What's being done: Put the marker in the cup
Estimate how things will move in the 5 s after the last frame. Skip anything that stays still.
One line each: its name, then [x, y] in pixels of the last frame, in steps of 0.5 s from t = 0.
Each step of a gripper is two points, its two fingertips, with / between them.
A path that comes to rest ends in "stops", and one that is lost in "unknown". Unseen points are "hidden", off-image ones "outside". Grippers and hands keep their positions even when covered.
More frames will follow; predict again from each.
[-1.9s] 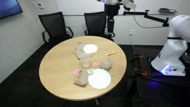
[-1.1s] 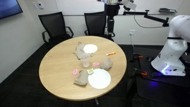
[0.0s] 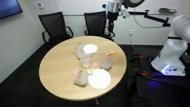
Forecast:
gripper: [108, 30]/[109, 36] [111, 34]/[113, 39] [109, 37]/[112, 42] [108, 42]/[110, 47] [107, 45]/[109, 50] [106, 48]/[109, 53] [107, 50]/[109, 55] [108, 51]/[110, 55] [109, 52]/[110, 56] [109, 54]/[110, 55] [107, 52]/[107, 53]

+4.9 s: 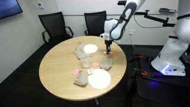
orange and white marker: [109, 53] [103, 48] [97, 42] [91, 38] [87, 39] [83, 40] [81, 41] [82, 42] [84, 45] [83, 46] [82, 47]
gripper: [108, 53]/[108, 54] [102, 45]/[102, 46] [96, 38]/[95, 39] [90, 37]/[89, 38] [84, 39]/[83, 40] [82, 40]/[82, 41] [77, 40]/[77, 40] [81, 42]/[82, 42] [82, 45]/[83, 46] stops

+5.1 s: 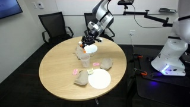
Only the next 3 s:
orange and white marker: [82, 48] [84, 52] [84, 54] [85, 58] [85, 61] stops
gripper: [81, 47]/[82, 48] [82, 51]/[84, 52] [83, 53]/[84, 54] [83, 54]/[84, 55] [81, 53]/[86, 56] [78, 47]/[85, 51] [78, 35]/[88, 39]

